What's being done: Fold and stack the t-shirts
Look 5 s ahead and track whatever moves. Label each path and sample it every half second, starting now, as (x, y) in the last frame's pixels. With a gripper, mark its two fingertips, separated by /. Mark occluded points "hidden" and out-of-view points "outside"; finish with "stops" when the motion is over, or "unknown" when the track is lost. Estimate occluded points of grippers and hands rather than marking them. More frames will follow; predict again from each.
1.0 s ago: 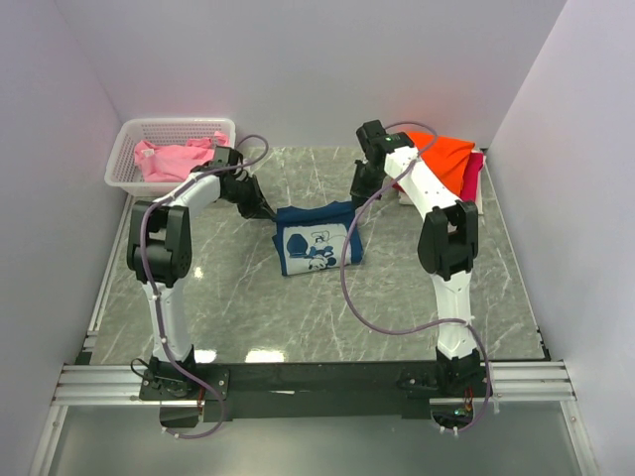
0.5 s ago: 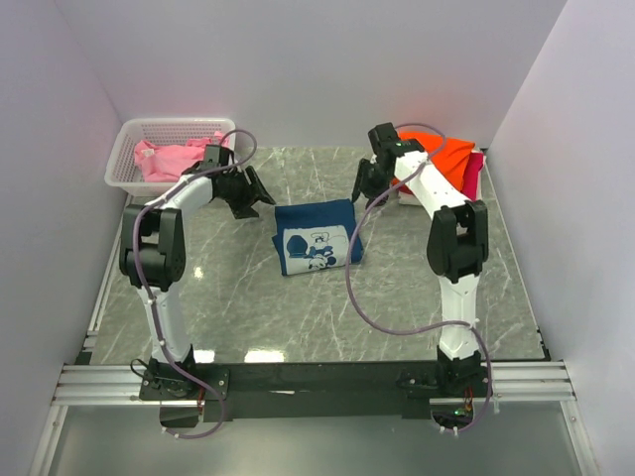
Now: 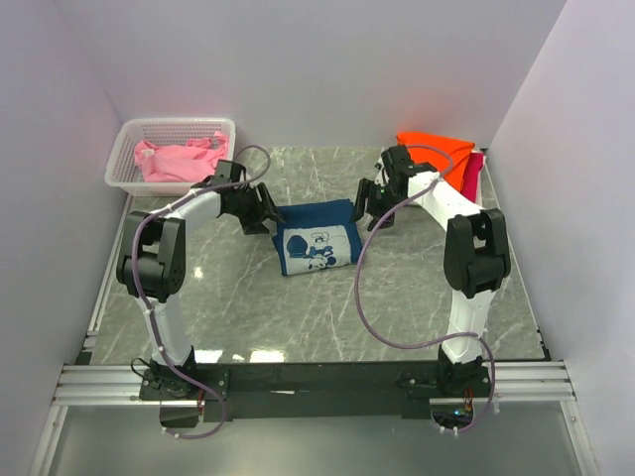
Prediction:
blue t-shirt with white cartoon print: (317, 237) (317, 237) (317, 237) (317, 237) (317, 238) (342, 214) (368, 189) (395, 164) (407, 157) (418, 151) (425, 154)
robot's left gripper: (269, 231)/(284, 221) (270, 234)/(285, 225) (275, 239)/(285, 233) (279, 239)/(284, 236) (280, 240)/(288, 235) (269, 238)/(283, 229) (262, 237)/(276, 228) (261, 240)/(275, 231) (261, 241)/(275, 232) (259, 247)/(273, 238) (258, 248)/(272, 240)
robot's right gripper: (350, 223)/(367, 229) (351, 222)/(372, 232) (349, 225)/(366, 237) (335, 226)/(350, 236) (327, 236)/(327, 236) (349, 201)/(351, 201) (380, 178)/(382, 177) (409, 153)/(411, 153) (426, 140)/(427, 140) (433, 138)/(435, 138) (449, 153)/(451, 154)

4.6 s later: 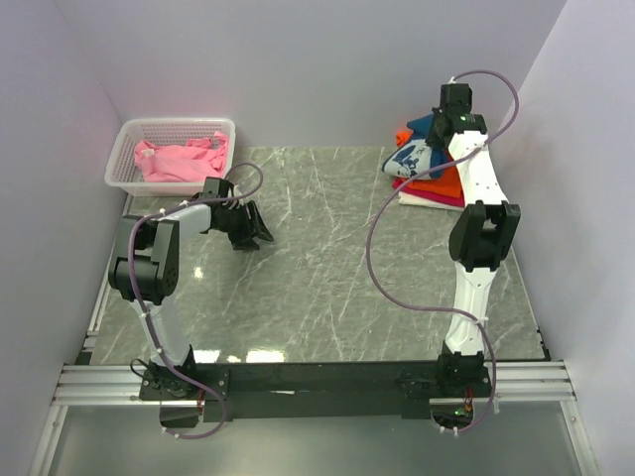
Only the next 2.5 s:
blue t-shirt with white cartoon print: (421, 150) (426, 156) (431, 160) (435, 161) stops
robot's left gripper: (258, 248)/(272, 240) (258, 248)/(272, 240) (253, 248)/(268, 239) (242, 239)/(258, 230) (224, 237)/(242, 227) (207, 243)/(225, 231)
robot's right gripper: (434, 145)/(436, 145) (450, 155)/(451, 155) (453, 165)/(478, 173) (466, 155)/(496, 169) (396, 214)/(425, 223) (373, 230)/(402, 235)

